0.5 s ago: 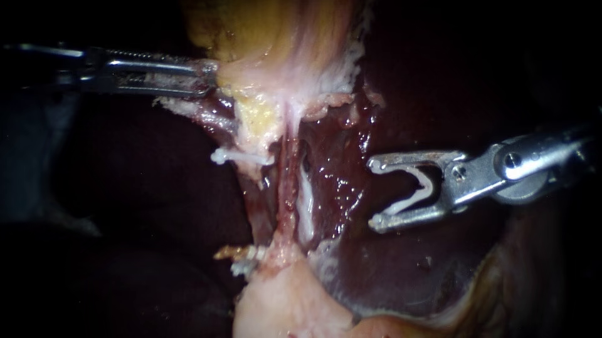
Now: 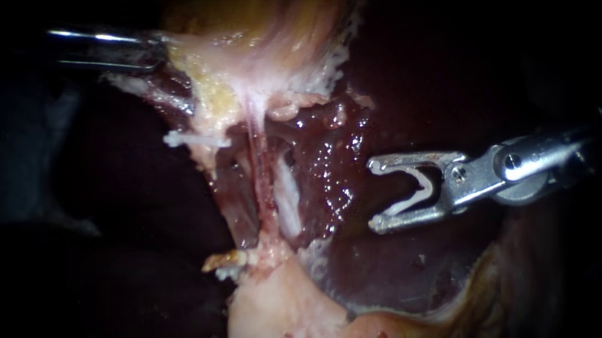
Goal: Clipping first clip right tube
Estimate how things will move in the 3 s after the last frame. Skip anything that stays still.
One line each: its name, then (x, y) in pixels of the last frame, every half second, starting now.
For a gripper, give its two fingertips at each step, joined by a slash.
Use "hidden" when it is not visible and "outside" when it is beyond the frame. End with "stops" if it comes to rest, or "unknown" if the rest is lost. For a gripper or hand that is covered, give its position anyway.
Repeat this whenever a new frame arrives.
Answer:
white surgical clip: (407, 192) (358, 203) (309, 214) (261, 225) (257, 239) (253, 254) (250, 262)
right gripper: (370, 164)/(371, 224) (323, 179)/(322, 234) (276, 194)/(274, 244) (229, 209)/(226, 254) (224, 227)/(221, 263) (219, 245)/(216, 272) (215, 256)/(213, 278)

